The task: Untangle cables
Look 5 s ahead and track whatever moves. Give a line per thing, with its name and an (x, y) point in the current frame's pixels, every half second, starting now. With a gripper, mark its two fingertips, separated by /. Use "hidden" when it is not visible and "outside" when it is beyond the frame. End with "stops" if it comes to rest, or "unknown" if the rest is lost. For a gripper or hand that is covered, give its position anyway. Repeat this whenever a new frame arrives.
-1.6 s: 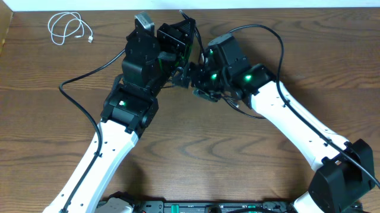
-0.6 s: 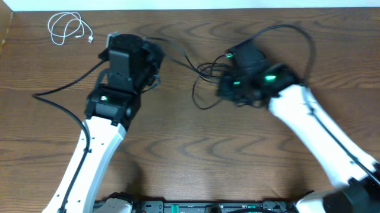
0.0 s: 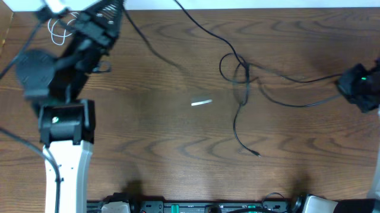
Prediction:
short black cable: (175, 41) (157, 50) (147, 58) (145, 70) (131, 85) (108, 94) (88, 100) (69, 100) (54, 100) stops
long black cable: (268, 93) (270, 99) (271, 103) stops
robot's left gripper: outside (118, 11)/(118, 10) (123, 14)/(123, 13) (128, 38)/(129, 38) (103, 63)/(103, 62) (53, 77)/(53, 76) (23, 62)/(24, 61) outside (10, 90)/(25, 67) (32, 120)/(48, 94) (61, 142)/(75, 122)
robot's right gripper: (343, 88)/(343, 88) (350, 90)/(350, 91) (328, 75)/(348, 100) (294, 70)/(317, 89) (289, 71)/(314, 88) (290, 70)/(314, 87) (291, 70)/(315, 87) (292, 70)/(317, 87) (275, 72)/(301, 86) (265, 75)/(293, 86) (263, 80)/(291, 91)

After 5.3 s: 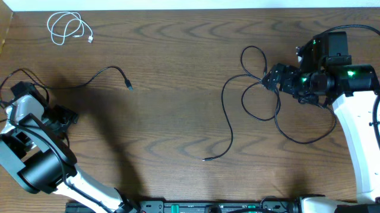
short black cable: (52, 98) (55, 94) (58, 89) (61, 85) stops
robot's left gripper: (63, 137)/(74, 122) (71, 117)/(72, 116) (83, 92)/(83, 91) (82, 88)/(75, 68) (45, 85)/(47, 60) (8, 110)/(19, 88) (15, 114)/(26, 94) (24, 114)/(31, 100) (29, 101)/(29, 100) (29, 113)/(38, 93) (34, 105)/(35, 101)

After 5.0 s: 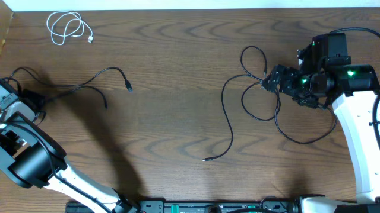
robot's left gripper: (34, 105)/(35, 101) (35, 103)/(35, 102) (17, 97)/(26, 76) (69, 111)/(76, 87) (102, 109)/(109, 99) (108, 91)/(109, 90) (81, 100)/(97, 84) (79, 110)/(96, 95) (71, 110)/(87, 97) (84, 111)/(93, 102) (94, 99)/(94, 98)
robot's right gripper: (263, 83)/(291, 96) (263, 84)/(291, 96) (263, 84)/(290, 97) (260, 84)/(286, 96) (255, 85)/(280, 97) (254, 87)/(279, 99) (253, 86)/(279, 98) (253, 83)/(279, 94) (256, 83)/(282, 94) (256, 83)/(283, 96) (253, 85)/(279, 97)

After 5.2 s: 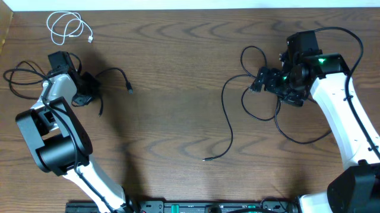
robot's left gripper: (96, 91)/(97, 91) (92, 84)/(100, 68) (92, 73)/(104, 54) (118, 75)/(136, 62) (116, 77)/(128, 70) (103, 80)/(117, 70) (122, 78)/(143, 63) (158, 94)/(184, 88) stops
robot's right gripper: (252, 87)/(279, 99) (249, 90)/(276, 101) (247, 89)/(274, 99) (247, 88)/(274, 99) (247, 89)/(274, 99) (247, 89)/(274, 100) (248, 85)/(275, 95) (324, 90)/(348, 112) (320, 121)/(342, 145) (335, 112)/(357, 134) (321, 118)/(345, 135)

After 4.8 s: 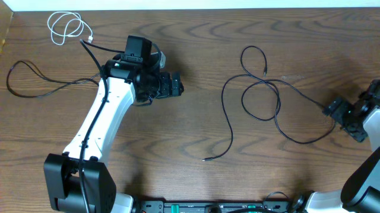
long black cable: (270, 104) (267, 100) (265, 97) (269, 85) (254, 83) (242, 95) (236, 96) (230, 96) stops
robot's left gripper: (157, 93)/(183, 89) (157, 93)/(183, 89) (157, 93)/(183, 89) (157, 93)/(183, 89) (157, 93)/(183, 89) (178, 90)/(199, 88) (198, 75)/(208, 80) (210, 78)/(219, 84) (212, 78)/(218, 82) stops
robot's right gripper: (328, 111)/(351, 130) (327, 121)/(342, 132) (319, 112)/(319, 112) (328, 41)/(328, 41) (275, 27)/(275, 27) (245, 36)/(245, 36) (227, 48)/(227, 48) (214, 48)/(214, 48) (205, 54)/(205, 54) (207, 53)/(207, 53) (211, 51)/(211, 51)

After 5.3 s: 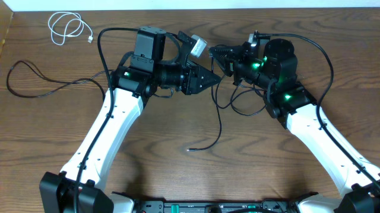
long black cable: (229, 96) (229, 96) (229, 96) (226, 93) (205, 84) (184, 76) (185, 72) (194, 74) (199, 74) (207, 74) (209, 73)
robot's left gripper: (215, 76)/(220, 79) (216, 76)/(219, 78) (216, 76)/(218, 78) (217, 69)/(218, 69) (201, 52)/(202, 52) (177, 15)/(177, 15) outside outside (187, 2)/(188, 2) outside (164, 3)/(164, 2)
robot's right gripper: (210, 51)/(210, 51) (209, 52)/(209, 52) (210, 52)/(210, 52) (212, 47)/(214, 53) (252, 41)/(256, 52) (248, 82)/(264, 90) (208, 86)/(226, 78) (211, 80)/(233, 81) (225, 88)/(231, 89) (251, 91)/(263, 94) (256, 88)/(281, 98)

